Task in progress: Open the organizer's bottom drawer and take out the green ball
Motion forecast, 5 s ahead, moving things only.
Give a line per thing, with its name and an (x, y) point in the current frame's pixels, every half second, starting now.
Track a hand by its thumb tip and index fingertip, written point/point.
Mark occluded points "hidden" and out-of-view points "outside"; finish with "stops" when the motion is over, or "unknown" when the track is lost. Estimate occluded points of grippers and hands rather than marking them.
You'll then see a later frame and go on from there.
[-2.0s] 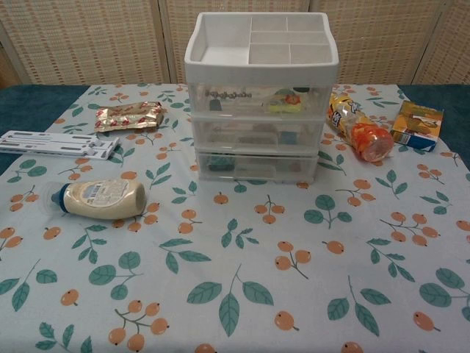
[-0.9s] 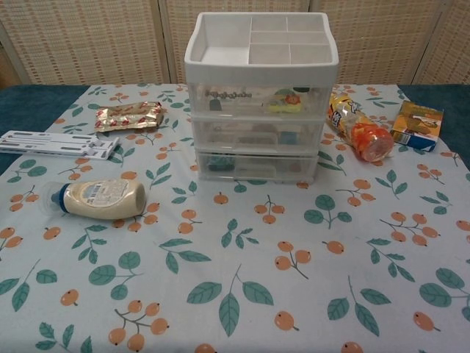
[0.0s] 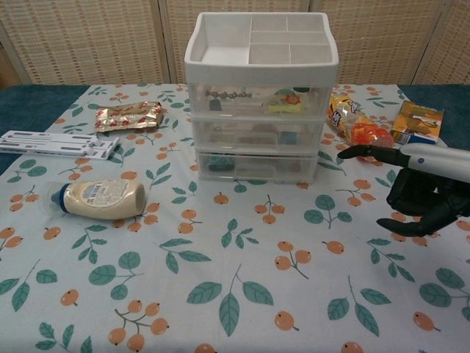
clear plastic drawer: (257, 133) (257, 133) (257, 133) (257, 133) (257, 133) (256, 133) (253, 135) (253, 139) stops
black and silver robot hand: (378, 221)/(339, 155) (311, 190)/(290, 149) (275, 182)/(264, 152) (258, 175)/(251, 147) (248, 171)/(242, 144) (241, 170)/(235, 145) (241, 170)/(230, 148) (243, 176)/(230, 153) (250, 185)/(236, 157) (272, 186)/(254, 153) (306, 168)/(280, 128)

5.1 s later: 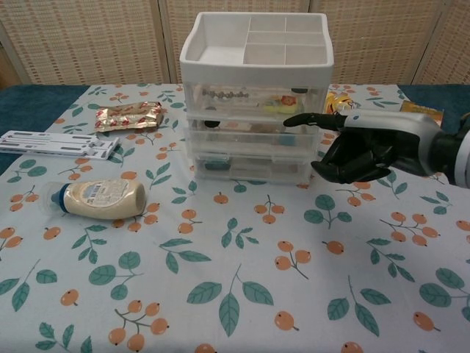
green ball: hidden hidden hidden (295, 150) (295, 176) (292, 179) (292, 179) (291, 179) (292, 179) (289, 178) (281, 174)
clear plastic drawer: (253, 142) (253, 142) (252, 146) (250, 158) (250, 166) stops
black and silver robot hand: (313, 164)/(285, 124) (310, 162)/(286, 126) (301, 173)/(275, 149) (305, 192)/(273, 175) (315, 198)/(277, 171) (325, 182)/(278, 132) (322, 172)/(262, 121) (321, 167)/(269, 136) (315, 174)/(265, 146) (308, 177)/(258, 150) (297, 178)/(254, 156)

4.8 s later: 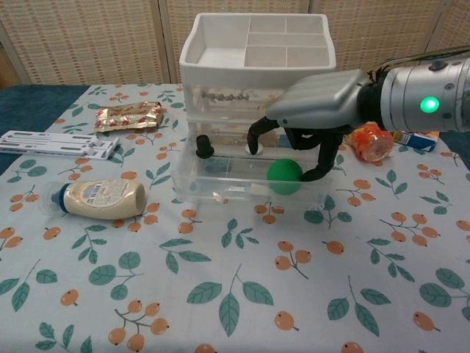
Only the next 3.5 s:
green ball: (285, 176) (277, 172) (286, 166) (329, 148) (361, 167) (360, 210) (352, 218) (339, 210)
black and silver robot hand: (302, 178)/(253, 152) (292, 178)/(256, 160) (301, 174)/(270, 155) (346, 160)/(313, 134) (377, 181)/(346, 150) (373, 224)/(348, 194) (365, 232)/(342, 204) (371, 208)/(336, 173)

